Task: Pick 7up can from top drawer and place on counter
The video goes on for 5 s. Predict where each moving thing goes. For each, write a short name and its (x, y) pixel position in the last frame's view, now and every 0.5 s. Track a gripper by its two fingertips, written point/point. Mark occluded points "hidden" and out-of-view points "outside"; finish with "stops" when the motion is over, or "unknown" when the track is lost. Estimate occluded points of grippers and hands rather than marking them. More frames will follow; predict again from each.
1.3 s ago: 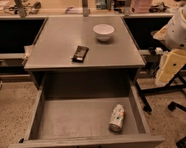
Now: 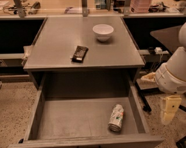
7up can: (117, 118) (117, 118) (117, 118) (117, 118) (117, 118) (117, 118) (117, 118) (116, 118) (113, 116) (111, 109) (110, 98)
robot gripper with yellow fingers: (141, 79)/(165, 123) (129, 82)/(157, 127) (118, 91)/(155, 135) (113, 93)/(151, 131) (106, 97)/(144, 122) (104, 106)/(138, 125) (101, 114)/(131, 127) (100, 120)/(124, 128) (102, 118)/(119, 125) (100, 109)/(116, 118) (98, 98)/(115, 108)

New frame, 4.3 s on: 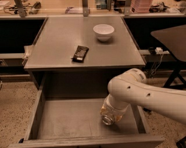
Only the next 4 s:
7up can: (112, 112) (111, 102) (109, 88) (107, 72) (110, 63) (115, 56) (116, 52) (115, 51) (114, 51)
robot gripper with yellow fingers: (101, 113)/(117, 121) (98, 102)/(115, 111) (96, 87)/(113, 98) (95, 71)/(111, 82) (97, 61)/(114, 72) (103, 54)/(119, 64) (105, 50)/(121, 59) (104, 47)/(122, 58) (100, 42)/(126, 60)

